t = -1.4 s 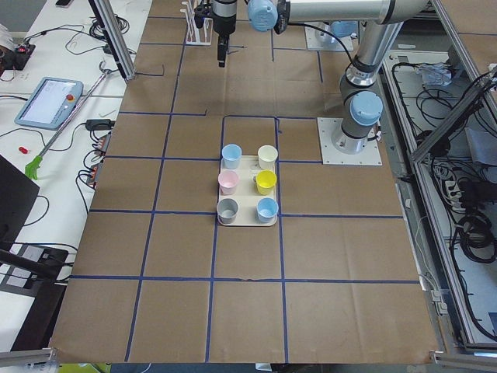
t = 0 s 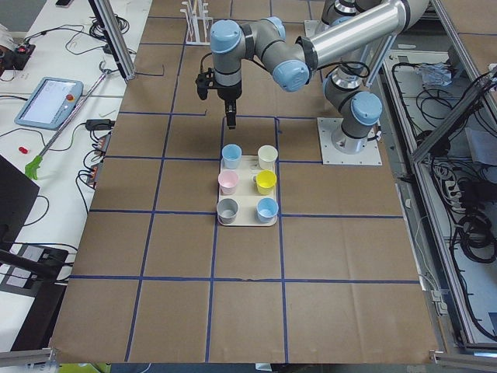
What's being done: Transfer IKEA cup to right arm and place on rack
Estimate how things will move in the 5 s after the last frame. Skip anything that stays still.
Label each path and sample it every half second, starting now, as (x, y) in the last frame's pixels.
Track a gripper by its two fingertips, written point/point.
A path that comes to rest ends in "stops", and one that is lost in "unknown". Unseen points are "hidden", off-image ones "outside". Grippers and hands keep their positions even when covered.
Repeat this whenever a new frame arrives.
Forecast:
light blue cup: (231, 156) (231, 156) (231, 156) (231, 156) (231, 156) (231, 156) (229, 156) (225, 150) (221, 139) (202, 107) (177, 69)
robot's left gripper: (233, 129)/(232, 110) (232, 134)/(231, 115) (233, 145)/(232, 127) (234, 151)/(235, 134) (234, 156)/(235, 139) (232, 156)/(233, 141) (231, 150)/(231, 147) (226, 140)/(226, 140) (219, 116)/(219, 116) (201, 102)/(201, 102) (182, 65)/(183, 64)
robot's right gripper: outside outside outside (224, 1)/outside (221, 5)/(229, 11) (225, 2)/(234, 16) stops

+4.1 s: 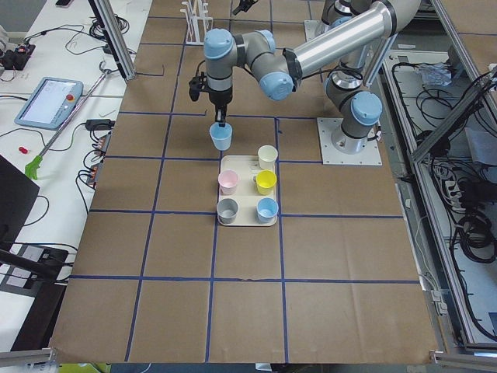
light blue cup: (221, 136) (195, 97) (179, 64) (187, 46) (195, 29) (203, 28) (209, 24) stops
robot's left gripper: (216, 111)/(216, 111) (195, 96)/(195, 95) (181, 52)/(182, 52) (187, 20)/(187, 20) (205, 25)/(205, 25) (213, 26)/(214, 26) (219, 24)/(220, 23) stops
robot's right gripper: outside/(234, 15) outside/(234, 15) (225, 3)/(234, 18) (224, 4)/(235, 20) outside/(234, 17) (225, 1)/(235, 19) (221, 5)/(233, 23) (214, 7)/(226, 25) (209, 11)/(221, 29) (207, 14)/(219, 31) (206, 14)/(218, 31)

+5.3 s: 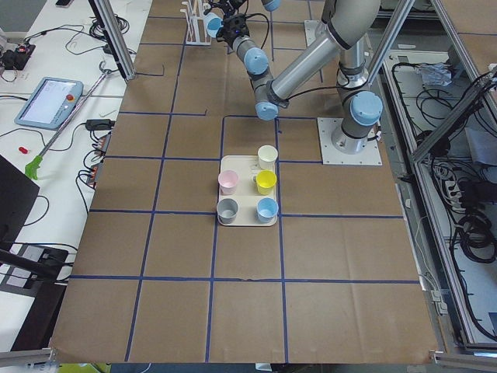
light blue cup: (213, 25) (213, 25) (213, 25) (212, 24) (205, 15) (197, 7) hidden hidden hidden (180, 2) (182, 8)
robot's left gripper: (223, 24)/(224, 24) (223, 24)/(224, 24) (218, 25)/(228, 21) (214, 28)/(232, 20) (206, 36)/(225, 26) (195, 47)/(213, 34) (179, 53)/(193, 35) (178, 55)/(186, 36) (209, 57)/(214, 41) (230, 62)/(232, 46) (230, 64)/(232, 48)
robot's right gripper: (206, 15)/(218, 31) (207, 19)/(216, 31) (207, 19)/(216, 31) (207, 19)/(216, 31) (202, 13)/(210, 25) outside/(197, 5) outside outside outside outside (178, 2)/outside

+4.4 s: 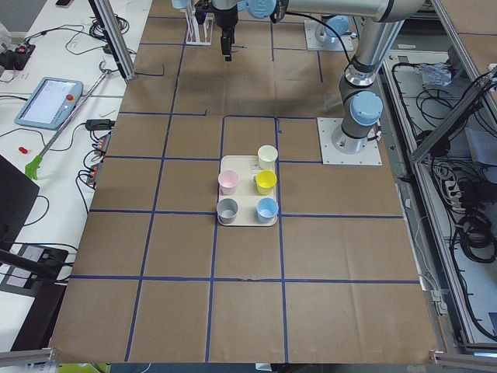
light blue cup: (179, 1) (181, 7) (183, 12) (185, 17) stops
robot's left gripper: (228, 61)/(231, 45) (231, 64)/(233, 48) (232, 72)/(232, 56) (246, 96)/(245, 80) (258, 120)/(257, 103) (261, 128)/(263, 111) (261, 140)/(264, 123) (268, 150)/(269, 133) (267, 156)/(268, 138) (269, 157)/(268, 141) (269, 154)/(268, 147)
robot's right gripper: outside (178, 1)/outside (180, 5)/outside (180, 5)/outside outside outside outside outside outside/(205, 2) outside/(205, 4) outside/(204, 10)

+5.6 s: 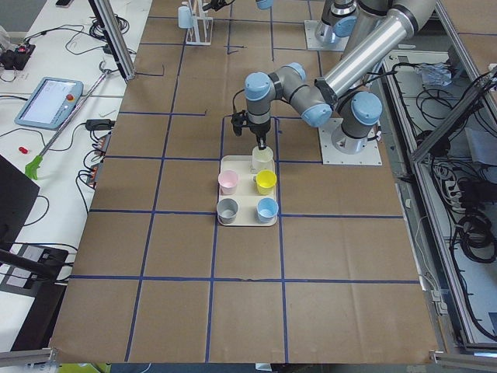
cream cup: (262, 159) (237, 139) (211, 120) (200, 90) (189, 60) (178, 29) (189, 23) (201, 21) stops
robot's left gripper: (263, 149)/(262, 149) (247, 132)/(247, 132) (216, 112)/(216, 111) (181, 71)/(182, 70) (173, 35)/(174, 34) (188, 24)/(189, 23) (202, 25)/(202, 25) (212, 23)/(213, 23) stops
robot's right gripper: outside/(204, 10) outside/(204, 9) outside/(204, 8) outside/(204, 9) outside/(206, 13) outside/(210, 18) outside/(211, 19) outside/(210, 20) (201, 3)/(211, 23) (200, 6)/(211, 25) (197, 8)/(208, 26)

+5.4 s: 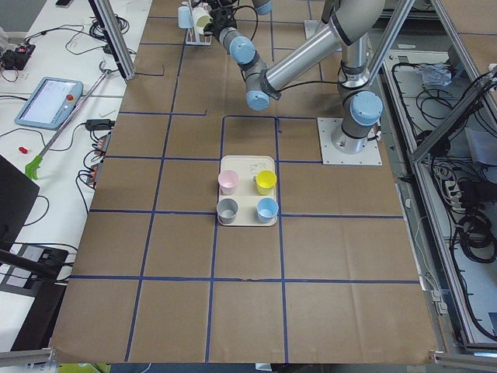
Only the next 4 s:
cream cup: (201, 19) (201, 19) (201, 19) (201, 19) (201, 18) (197, 12) (191, 2) hidden hidden
robot's left gripper: (212, 21)/(213, 21) (212, 21)/(213, 21) (212, 21)/(213, 21) (208, 22)/(216, 19) (203, 24)/(222, 18) (193, 35)/(213, 27) (176, 49)/(194, 38) (165, 61)/(179, 47) (180, 65)/(189, 50)
robot's right gripper: (194, 9)/(205, 27) (194, 11)/(204, 28) (194, 14)/(202, 27) (194, 14)/(202, 27) (194, 14)/(202, 27) (189, 6)/(197, 20) outside/(189, 3) outside outside

